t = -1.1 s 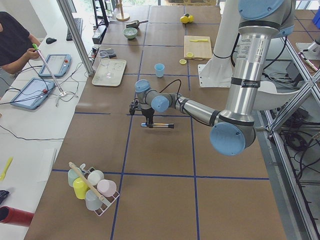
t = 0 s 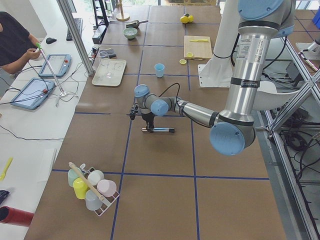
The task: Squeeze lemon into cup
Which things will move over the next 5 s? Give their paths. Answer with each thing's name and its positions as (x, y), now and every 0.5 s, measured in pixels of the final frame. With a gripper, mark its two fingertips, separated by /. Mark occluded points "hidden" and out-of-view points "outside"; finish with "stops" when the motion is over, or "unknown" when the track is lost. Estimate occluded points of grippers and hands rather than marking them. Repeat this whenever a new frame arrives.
robot's left gripper: (152, 132)/(152, 128) (150, 132)/(152, 122) (141, 125)/(143, 114) (129, 131)/(133, 119) (127, 160)/(133, 144) (132, 173)/(138, 156) stops
robot's right gripper: outside outside (159, 0)/outside (160, 3)/outside stops

